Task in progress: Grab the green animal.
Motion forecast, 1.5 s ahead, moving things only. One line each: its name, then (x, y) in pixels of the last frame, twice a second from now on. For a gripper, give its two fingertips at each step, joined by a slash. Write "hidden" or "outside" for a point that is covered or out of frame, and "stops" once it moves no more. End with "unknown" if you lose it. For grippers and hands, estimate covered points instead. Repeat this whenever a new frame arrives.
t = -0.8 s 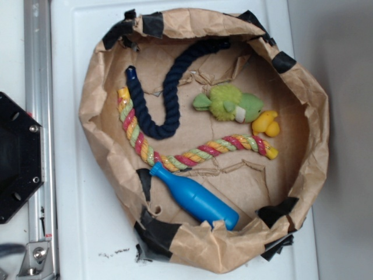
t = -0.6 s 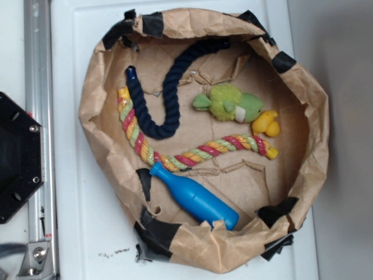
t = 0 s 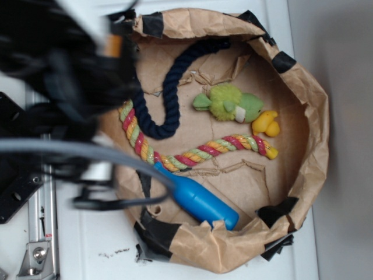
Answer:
green plush bird: (228, 104) (229, 103) (233, 99) (236, 94)
black robot gripper: (105, 76)/(96, 120) (218, 84)/(208, 124) (224, 79)/(214, 115) (229, 74)/(220, 107)

